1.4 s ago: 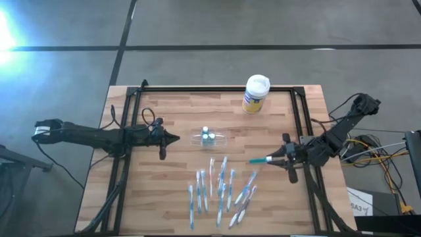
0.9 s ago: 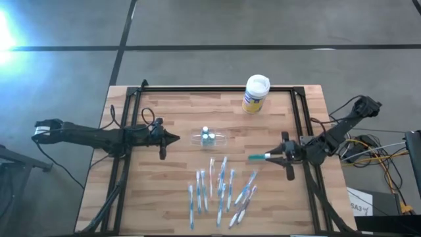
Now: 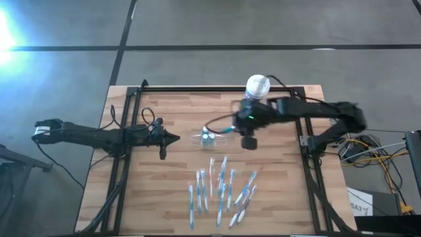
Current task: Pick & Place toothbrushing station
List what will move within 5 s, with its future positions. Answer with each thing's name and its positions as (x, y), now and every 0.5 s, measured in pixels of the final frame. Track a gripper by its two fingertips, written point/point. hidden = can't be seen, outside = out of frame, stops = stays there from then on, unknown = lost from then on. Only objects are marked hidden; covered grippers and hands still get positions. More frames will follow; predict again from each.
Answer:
teal toothpaste tube: (230, 129) (223, 130) (215, 130) (210, 131) (208, 132) (208, 133) (208, 134) hidden hidden hidden (209, 132)
robot's right gripper: (234, 131)/(234, 127) (221, 125)/(220, 121) (216, 125)/(216, 122) (215, 127)/(214, 124) (213, 128)/(212, 125) (212, 128)/(210, 125) (212, 129)/(210, 126) (212, 132)/(210, 129) (212, 133)/(210, 130) (212, 134)/(209, 129) (216, 124)/(215, 118)

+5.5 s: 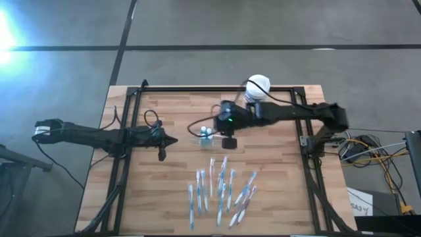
robot's left gripper: (177, 140)/(178, 140) (177, 140)/(178, 140) (176, 136)/(176, 136) (175, 133)/(175, 133) (178, 132)/(178, 132) (184, 135)/(184, 135) (189, 138)/(189, 138) (194, 138)/(194, 138) stops
robot's right gripper: (216, 129)/(215, 127) (231, 127)/(231, 127) (240, 130)/(240, 130) (229, 136)/(229, 136) (230, 138)/(230, 138) (229, 139)/(229, 139) (226, 139)/(226, 139) (229, 136)/(229, 136) stops

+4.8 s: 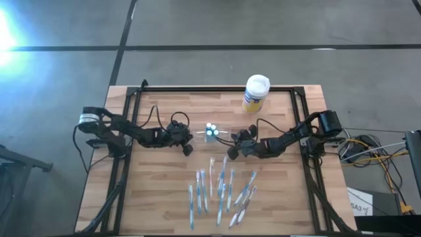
robot's left gripper: (195, 137)/(195, 137) (194, 137)/(194, 138) (190, 136)/(191, 136) (188, 144)/(188, 145) (189, 158)/(189, 158) (182, 174)/(182, 175) (188, 193)/(189, 193) (190, 205)/(191, 207) (187, 194)/(195, 201) (187, 193)/(194, 200) (185, 193)/(191, 199)
robot's right gripper: (229, 136)/(229, 136) (230, 137)/(230, 137) (236, 134)/(236, 134) (243, 139)/(243, 139) (253, 144)/(253, 144) (254, 154)/(254, 154) (261, 157)/(261, 157) (266, 154)/(265, 154) stops

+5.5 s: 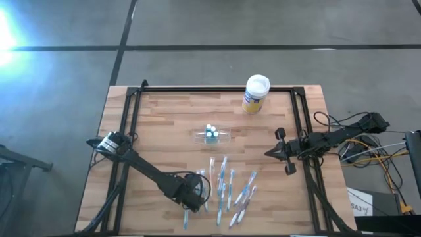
wrapped blue toothbrush: (187, 207) (184, 205) (168, 197) (182, 163) (195, 130) (198, 123) (199, 124) (200, 124) (203, 124) stops
robot's left gripper: (185, 193)/(190, 198) (186, 193)/(190, 197) (190, 181)/(191, 182) (202, 142)/(202, 143) (202, 120)/(202, 121) (198, 119)/(198, 119) (203, 118)/(203, 119) (201, 119)/(202, 120) (201, 119)/(202, 120) (199, 118)/(204, 124) (196, 144)/(197, 151)

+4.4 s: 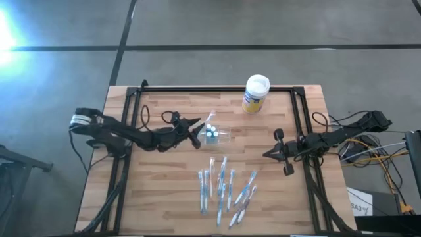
wrapped blue and white toothbrush: (201, 192) (201, 192) (201, 192) (201, 192) (201, 192) (201, 192) (201, 192) (201, 192) (201, 192) (193, 187) (193, 188)
robot's left gripper: (201, 118)/(205, 123) (198, 133)/(199, 141) (186, 176)/(186, 177) (197, 180)/(197, 180) (199, 185)/(200, 185) (199, 181)/(204, 187) (200, 179)/(205, 186) (199, 178)/(205, 185) (198, 175)/(204, 181) (192, 170)/(197, 177) (198, 176)/(203, 183)

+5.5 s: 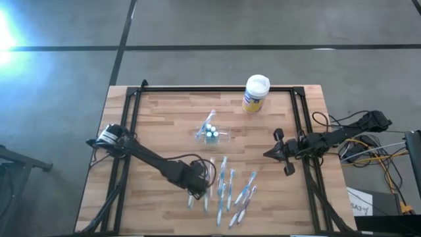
wrapped blue and white toothbrush: (193, 188) (194, 186) (192, 174) (184, 159) (179, 151) (173, 143) (172, 142) (171, 142) (171, 129) (179, 116) (199, 117)
robot's left gripper: (191, 179)/(197, 185) (191, 180)/(195, 186) (190, 176)/(190, 177) (188, 155)/(188, 156) (175, 138)/(175, 138) (171, 140)/(171, 140) (172, 143)/(172, 143) (172, 143)/(172, 143) (171, 130)/(171, 130) (185, 111)/(186, 111) (206, 112)/(206, 112)

